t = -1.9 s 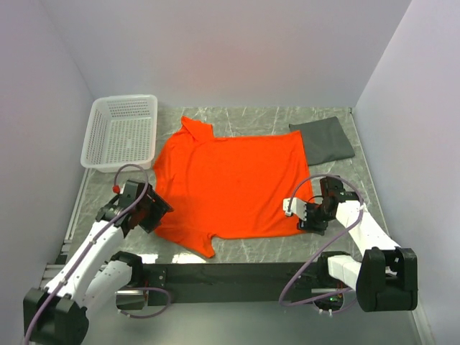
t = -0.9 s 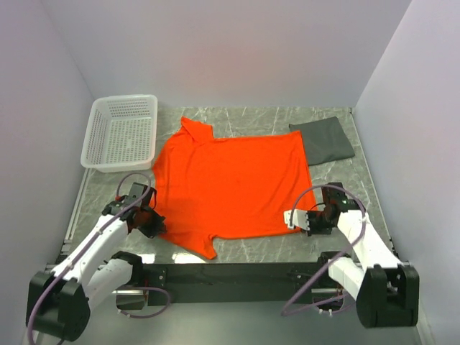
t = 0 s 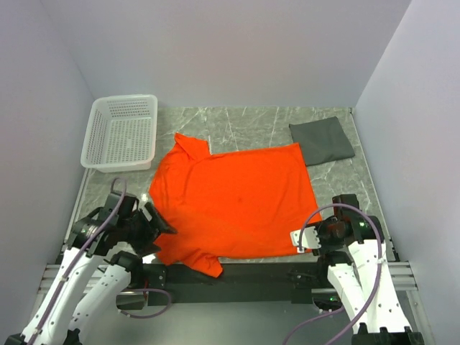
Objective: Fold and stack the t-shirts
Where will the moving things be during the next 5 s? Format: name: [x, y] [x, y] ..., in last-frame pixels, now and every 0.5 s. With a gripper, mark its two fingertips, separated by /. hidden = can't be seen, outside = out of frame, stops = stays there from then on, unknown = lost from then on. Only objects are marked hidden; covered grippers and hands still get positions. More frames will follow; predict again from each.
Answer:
orange t-shirt: [231, 205] [231, 205] [231, 205] [231, 205] [231, 205] [231, 205] [231, 205] [231, 205] [231, 205] [231, 205] [233, 193]
robot's left gripper: [161, 247]/[176, 231] [170, 184]/[191, 175] [163, 137]/[180, 131] [168, 137]/[183, 131] [169, 138]/[183, 131] [170, 139]/[184, 133] [173, 137]/[184, 133] [173, 133]/[181, 130] [176, 138]/[180, 137] [178, 134]/[178, 134] [174, 111]/[174, 111]
robot's right gripper: [323, 242]/[319, 230] [298, 187]/[304, 179] [296, 148]/[303, 146] [295, 143]/[301, 142] [295, 144]/[300, 143] [296, 147]/[296, 147] [295, 146]/[295, 146] [294, 146]/[294, 146] [294, 147]/[294, 147] [294, 147]/[294, 147] [302, 130]/[302, 130]

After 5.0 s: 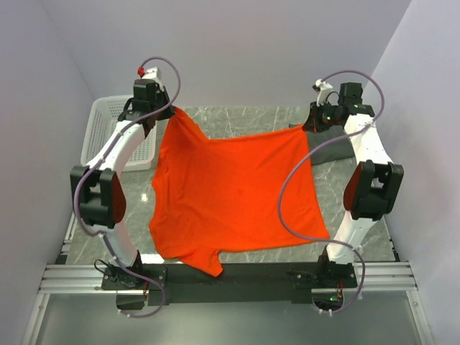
orange t-shirt: [234, 193] [235, 171] [237, 150] [235, 135] [233, 180] [222, 221] [231, 204] [236, 193] [239, 183] [225, 168] [225, 188]
robot's left gripper: [174, 109]/[174, 109] [165, 97]/[165, 97] [158, 89]/[158, 89] [90, 61]/[90, 61] [47, 52]/[47, 52] [174, 109]/[174, 109] [185, 120]/[185, 120] [179, 115]/[179, 115] [175, 110]/[175, 110] [62, 70]/[62, 70] [124, 70]/[124, 70]
robot's right gripper: [303, 128]/[303, 128] [316, 112]/[316, 112] [320, 109]/[320, 109] [376, 92]/[376, 92] [421, 102]/[421, 102] [321, 146]/[321, 146] [312, 144]/[312, 144] [307, 134]/[307, 134] [316, 128]/[316, 128] [393, 121]/[393, 121] [364, 121]/[364, 121]

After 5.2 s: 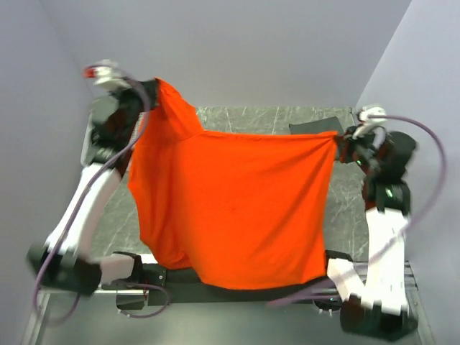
orange t-shirt: [229, 201] [239, 199] [241, 190] [241, 192] [241, 192] [241, 192] [241, 193] [241, 195] stops
robot's left gripper: [156, 80]/[156, 80] [187, 126]/[187, 126] [186, 111]/[186, 111] [187, 122]/[187, 122] [185, 119]/[185, 119] [183, 128]/[183, 128] [182, 128]/[182, 128] [182, 131]/[182, 131] [180, 132]/[180, 132] [180, 133]/[180, 133] [184, 140]/[184, 140]
robot's right gripper: [335, 136]/[335, 136] [316, 148]/[316, 148] [318, 136]/[318, 136] [313, 139]/[313, 139] [312, 142]/[312, 142] [315, 142]/[315, 142] [318, 143]/[318, 143] [317, 147]/[317, 147] stops

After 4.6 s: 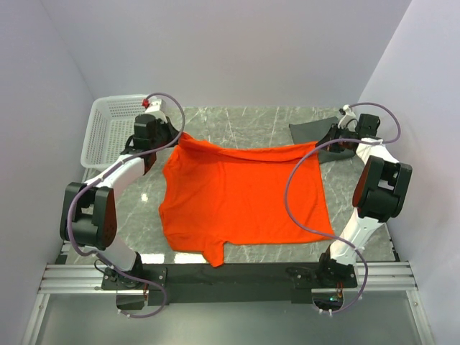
robot's left gripper: [181, 134]/[181, 134] [184, 140]/[184, 140] [185, 144]/[185, 144] [185, 149]/[185, 149] [183, 157]/[183, 157] [183, 165]/[183, 165] [182, 171]/[182, 171] [180, 177]/[180, 177] stops
robot's right gripper: [316, 146]/[316, 146] [315, 147]/[315, 147] [315, 147]/[315, 147] [315, 147]/[315, 147] [315, 146]/[315, 146] [315, 147]/[315, 147] [315, 147]/[315, 147] [314, 148]/[314, 148] [314, 151]/[314, 151] [318, 156]/[318, 156] [319, 165]/[322, 163]

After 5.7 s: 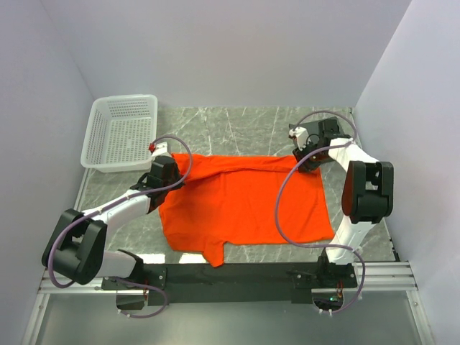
robot's left gripper: [181, 177]/[181, 177] [181, 176]/[181, 176] [181, 176]/[181, 176] [180, 179]/[180, 179] [166, 176]/[184, 170] [150, 186]/[168, 176] [148, 190]/[167, 181] [149, 190]/[167, 181] [148, 190]/[167, 181] [150, 191]/[168, 181] [166, 190]/[183, 181]
robot's right gripper: [299, 171]/[302, 168] [295, 172]/[298, 169] [296, 171]/[296, 171] [297, 172]/[297, 172] [287, 174]/[290, 170] [212, 168]/[214, 157] [209, 173]/[212, 163] [206, 175]/[207, 169] [210, 177]/[210, 177] [214, 191]/[215, 186] [230, 185]/[231, 179]

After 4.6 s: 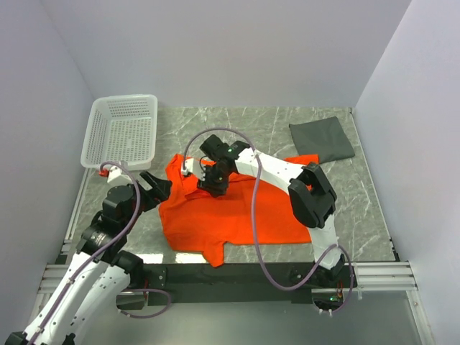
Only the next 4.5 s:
robot's left gripper: [152, 191]/[170, 181] [170, 190]/[187, 182] [174, 166]/[186, 159] [179, 156]/[179, 156] [170, 160]/[170, 160] [166, 156]/[178, 150] [164, 150]/[181, 142] [147, 158]/[168, 151] [146, 171]/[166, 165] [153, 178]/[172, 171]
robot's right gripper: [214, 197]/[215, 190] [248, 170]/[251, 165] [284, 165]/[289, 162] [290, 161]/[295, 159] [293, 161]/[298, 159] [296, 163]/[302, 160] [307, 162]/[313, 161] [312, 157]/[317, 157] [314, 161]/[314, 161] [316, 162]/[322, 162]

